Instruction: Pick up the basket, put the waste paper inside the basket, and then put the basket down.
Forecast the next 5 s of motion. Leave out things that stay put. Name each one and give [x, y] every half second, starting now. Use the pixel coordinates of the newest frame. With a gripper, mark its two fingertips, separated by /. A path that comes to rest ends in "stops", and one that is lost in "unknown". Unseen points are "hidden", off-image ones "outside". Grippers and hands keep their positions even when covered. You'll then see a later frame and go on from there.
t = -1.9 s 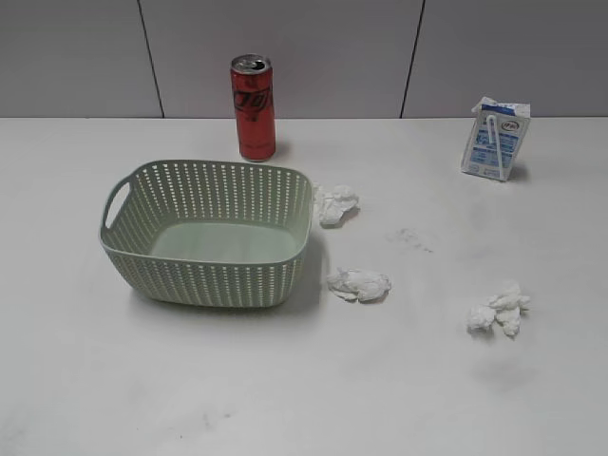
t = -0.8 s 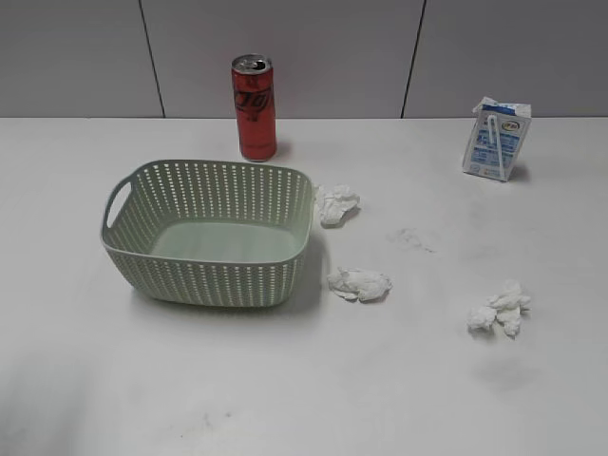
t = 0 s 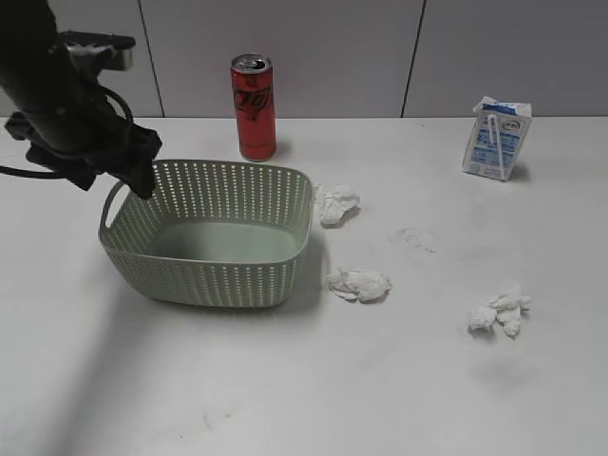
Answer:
green perforated plastic basket: [209, 234] [209, 234] [206, 230] [188, 247] [167, 266] [160, 265] stops
twisted white tissue: [500, 311] [500, 311] [500, 311] [500, 311] [500, 311] [500, 311] [501, 311] [499, 297] [489, 254] [285, 178] [196, 257]
robot's left gripper: [98, 181]/[148, 193] [121, 224]/[159, 233] [135, 230]/[136, 231] [109, 210]/[110, 210] [77, 274]/[77, 274] [71, 270]/[71, 270] [71, 269]/[72, 269] [72, 267]/[73, 267] [71, 270]/[72, 270] stops
robot's right gripper: outside outside outside outside outside [605, 267]/outside [489, 282]/[541, 302] [492, 312]/[526, 322] [492, 270]/[493, 270] [238, 141]/[238, 141] [172, 232]/[218, 187]

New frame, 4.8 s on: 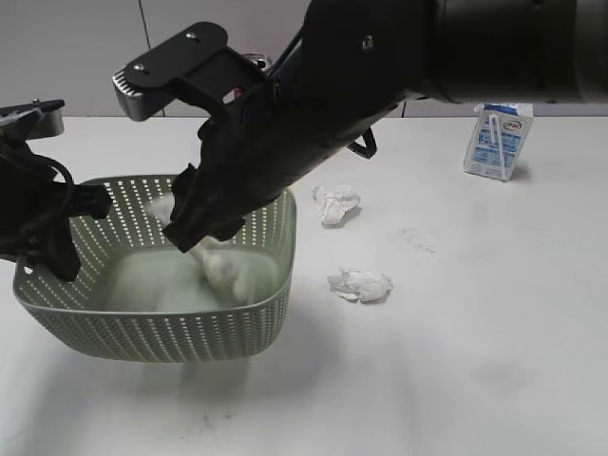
green perforated plastic basket: [161, 268] [162, 267] [157, 266] [135, 260] [125, 258] [122, 265] [118, 274] [116, 278] stops
twisted white tissue: [201, 251] [186, 271] [182, 269] [162, 264] [152, 261] [150, 268] [148, 279] [148, 282] stops
robot's left gripper: [72, 273]/[73, 273] [72, 273]/[73, 273] [73, 273]/[73, 273] [37, 269]/[38, 269] [36, 269]/[37, 269] [35, 271]/[36, 271] [30, 280]/[30, 280] [28, 281]/[29, 281] stops
robot's right gripper: [182, 224]/[210, 197] [271, 144]/[319, 125] [486, 129]/[537, 123] [387, 170]/[433, 181] [355, 254]/[397, 262] [371, 233]/[413, 236] [483, 12]/[540, 4] outside outside outside outside

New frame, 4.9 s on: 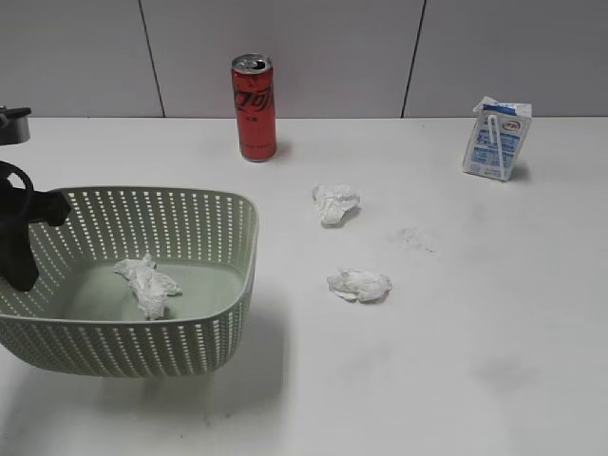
green perforated plastic basket: [117, 280] [117, 280] [117, 278] [118, 275] [118, 275] [118, 274] [120, 273] [123, 267] [125, 263] [125, 263] [120, 271]
twisted white tissue: [148, 285] [148, 285] [148, 283] [149, 280] [149, 279] [150, 279] [150, 279] [151, 274] [152, 272] [152, 272] [150, 278]
oblong crumpled white tissue: [359, 285] [359, 285] [359, 285] [364, 277] [324, 160] [190, 215] [145, 251] [150, 246] [151, 243] [150, 243] [149, 251]
round crumpled white tissue: [335, 204] [335, 204] [338, 206] [338, 206] [336, 205] [335, 204] [335, 204] [335, 204] [342, 206] [348, 132] [216, 184]
robot's left gripper: [27, 284]/[27, 284] [27, 284]/[27, 284] [27, 283]/[28, 283] [30, 278]/[31, 278] [30, 278]/[31, 278] [32, 278]/[33, 278] [33, 277]/[33, 277] [36, 271]/[37, 271] [37, 269]/[38, 269] [37, 269]/[38, 269] [34, 275]/[35, 275]
robot's right gripper: outside [435, 260]/[459, 231] [348, 299]/[363, 267] [362, 284]/[364, 280] [331, 179]/[333, 177] [136, 150]/[146, 140] [170, 177]/[215, 142] [319, 119]/[367, 126] [321, 206]/[360, 209] [340, 143]/[342, 143] [144, 121]/[146, 120]

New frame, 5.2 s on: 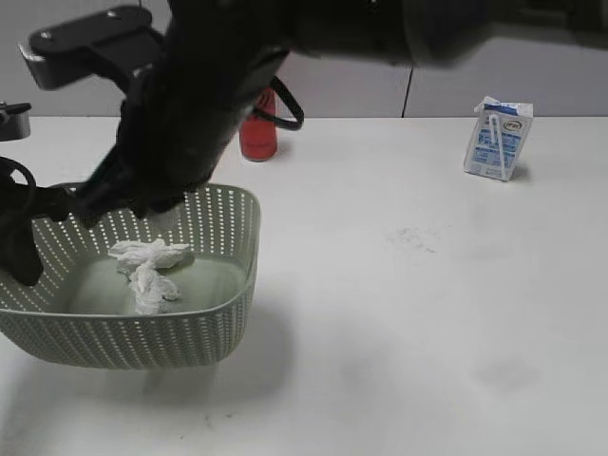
green perforated plastic basket: [119, 275] [119, 275] [119, 274] [120, 274] [120, 274] [143, 265] [215, 232] [246, 240] stops
twisted white tissue: [149, 280] [149, 281] [150, 281] [150, 281] [150, 281] [169, 276] [232, 244] [251, 249] stops
oblong crumpled white tissue: [148, 254] [149, 254] [149, 254] [148, 254] [148, 254] [166, 246] [225, 216] [244, 227] stops
round crumpled white tissue: [161, 207] [179, 280] [193, 270] [201, 264] [201, 265] [220, 257] [277, 223] [291, 234] stops
robot's left gripper: [32, 278]/[33, 278] [32, 278]/[33, 278] [32, 278]/[33, 278] [32, 279]/[33, 278] [32, 279]/[32, 279] [51, 272]/[52, 272] [133, 240]/[133, 240] [167, 248]/[177, 247] [108, 185]/[170, 187] outside outside
robot's right gripper: [138, 204]/[142, 201] [165, 202]/[224, 169] [446, 48]/[496, 42] [582, 85]/outside outside outside stops

